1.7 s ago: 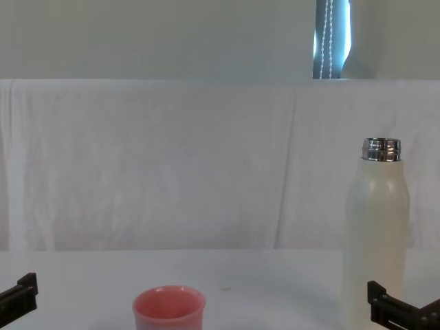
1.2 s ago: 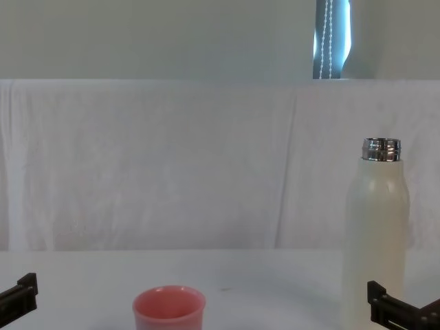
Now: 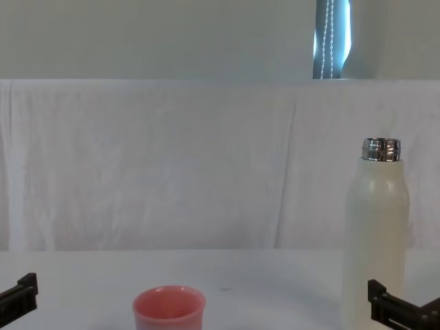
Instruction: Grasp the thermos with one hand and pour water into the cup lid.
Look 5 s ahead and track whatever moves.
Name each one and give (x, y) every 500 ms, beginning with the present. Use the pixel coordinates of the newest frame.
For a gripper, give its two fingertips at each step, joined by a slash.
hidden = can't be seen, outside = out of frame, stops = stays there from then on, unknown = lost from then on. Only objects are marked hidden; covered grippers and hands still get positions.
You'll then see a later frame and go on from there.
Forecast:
cream thermos with steel neck: (375, 244) (375, 244) (375, 244) (375, 244) (373, 243) (371, 242) (372, 242) (374, 242) (374, 226) (374, 200) (371, 182)
robot's right gripper: (370, 279)/outside (370, 264)/(437, 260) (358, 247)/(421, 243) (354, 237)/(413, 235) (350, 229)/(407, 228) (343, 230)/(399, 229) (342, 228)/(397, 227) (340, 223)/(394, 222) (342, 223)/(394, 223) (343, 202)/(395, 201) (338, 158)/(390, 154)

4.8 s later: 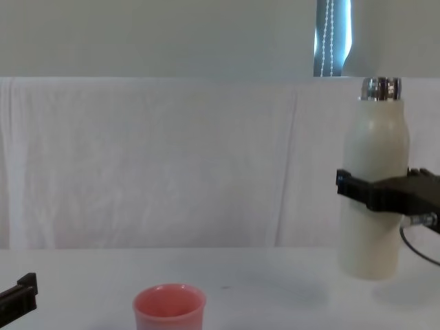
cream thermos with steel neck: (374, 184) (367, 179) (360, 174) (342, 177) (323, 187) (301, 209) (284, 227) (280, 239) (277, 247) (272, 252) (271, 252)
robot's right gripper: (341, 170)/(393, 167) (336, 159)/(388, 153) (323, 167)/(376, 150) (305, 176)/(357, 147) (283, 199)/(331, 157) (272, 226)/(311, 174) (255, 250)/(287, 191) (257, 265)/(282, 204) (254, 273)/(275, 212) (249, 279)/(266, 217) (251, 280)/(265, 218)

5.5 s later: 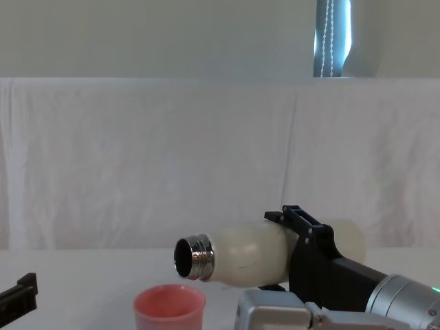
cream thermos with steel neck: (272, 251) (272, 243) (271, 235) (272, 230) (270, 230) (272, 229) (271, 229) (272, 228) (272, 227) (270, 227) (270, 223)
robot's right gripper: (252, 278)/(264, 216) (252, 268)/(263, 208) (252, 261)/(261, 201) (253, 256)/(261, 196) (252, 256)/(260, 196) (254, 255)/(262, 196) (253, 255)/(260, 195) (254, 255)/(261, 195) (255, 254)/(262, 194) (253, 254)/(261, 194) (249, 252)/(261, 191)

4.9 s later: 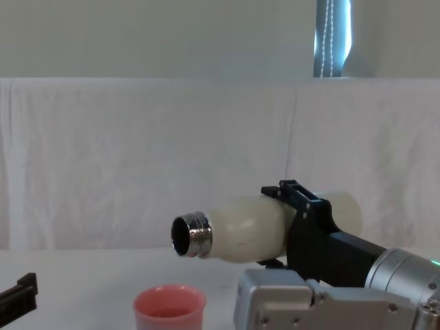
cream thermos with steel neck: (269, 226) (276, 211) (284, 196) (305, 193) (335, 198) (365, 204) (390, 225) (404, 237) (404, 242) (401, 245) (402, 245)
robot's right gripper: (250, 253)/(261, 191) (249, 242)/(268, 180) (255, 222)/(284, 161) (273, 206)/(311, 152) (296, 195)/(345, 160) (328, 195)/(380, 180) (356, 211)/(409, 205) (369, 221)/(423, 218) (368, 225)/(422, 223) (366, 229)/(419, 225) (366, 229)/(420, 225)

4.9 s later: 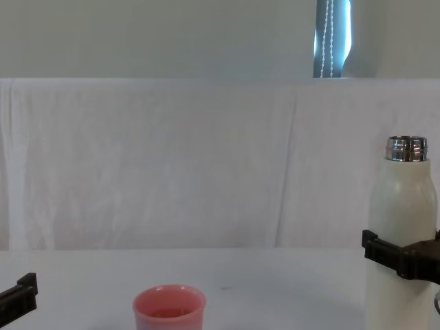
robot's right gripper: (366, 229)/(420, 225) (365, 230)/(421, 226) (366, 231)/(422, 226) (370, 234)/(427, 230) (373, 236)/(430, 232) (381, 238)/(438, 234) (385, 243)/outside (396, 253)/outside (392, 279)/outside (371, 304)/(434, 294) (361, 316)/(423, 304)

